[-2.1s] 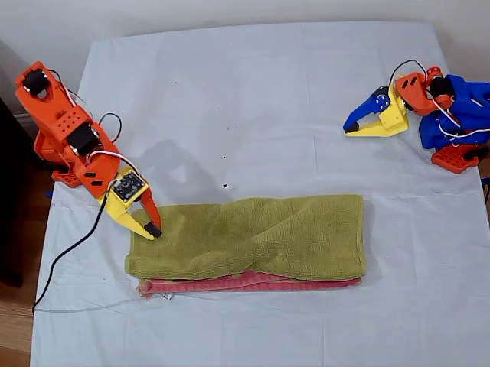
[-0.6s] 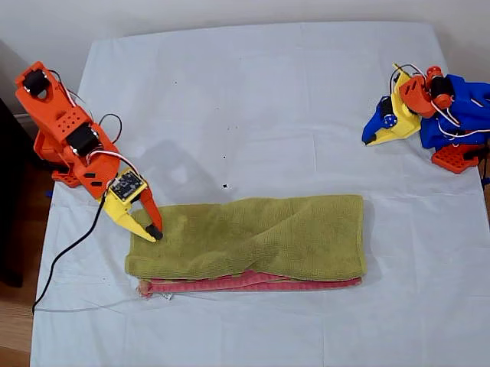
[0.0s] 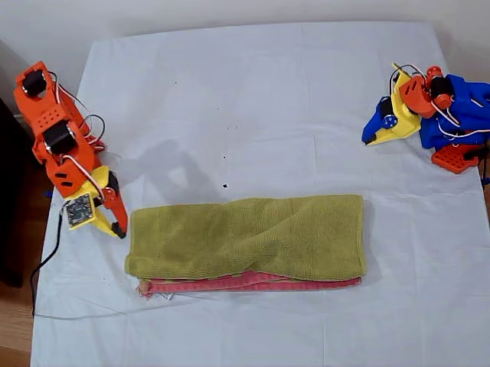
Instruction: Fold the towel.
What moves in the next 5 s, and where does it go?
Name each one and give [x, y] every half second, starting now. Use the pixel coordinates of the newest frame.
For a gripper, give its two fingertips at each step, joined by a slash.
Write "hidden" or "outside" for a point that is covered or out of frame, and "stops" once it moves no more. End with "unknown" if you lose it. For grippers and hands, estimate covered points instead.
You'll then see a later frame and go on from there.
green towel with pink trim: [247, 242] [247, 242] [247, 242] [247, 242] [249, 243] [254, 243] [259, 238] [266, 232] [262, 222] [249, 209] [244, 199]
left gripper: [123, 236]/[116, 236] [142, 237]/[121, 241] [161, 239]/[125, 246] [174, 242]/[128, 252] [180, 250]/[137, 255] [185, 257]/[156, 254] [184, 243]/[172, 240] [195, 226]/[188, 224] [198, 208]/[191, 206] [191, 186]/[184, 185] [197, 170]/[189, 169]

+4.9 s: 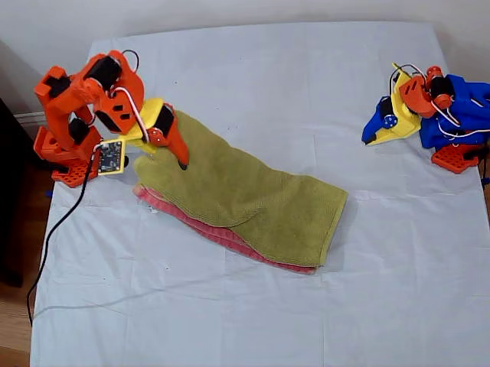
green towel with pink trim: [238, 199] [266, 202] [279, 208] [287, 213] [292, 212] stops
left gripper: [185, 168]/[178, 167] [242, 175]/[234, 174] [267, 192]/[260, 191] [305, 214]/[294, 214] [319, 225]/[298, 222] [294, 206]/[279, 201] [239, 130]/[235, 129] [179, 137]/[176, 137] [168, 145]/[165, 146] [156, 154]/[153, 154] [154, 154]/[151, 155]

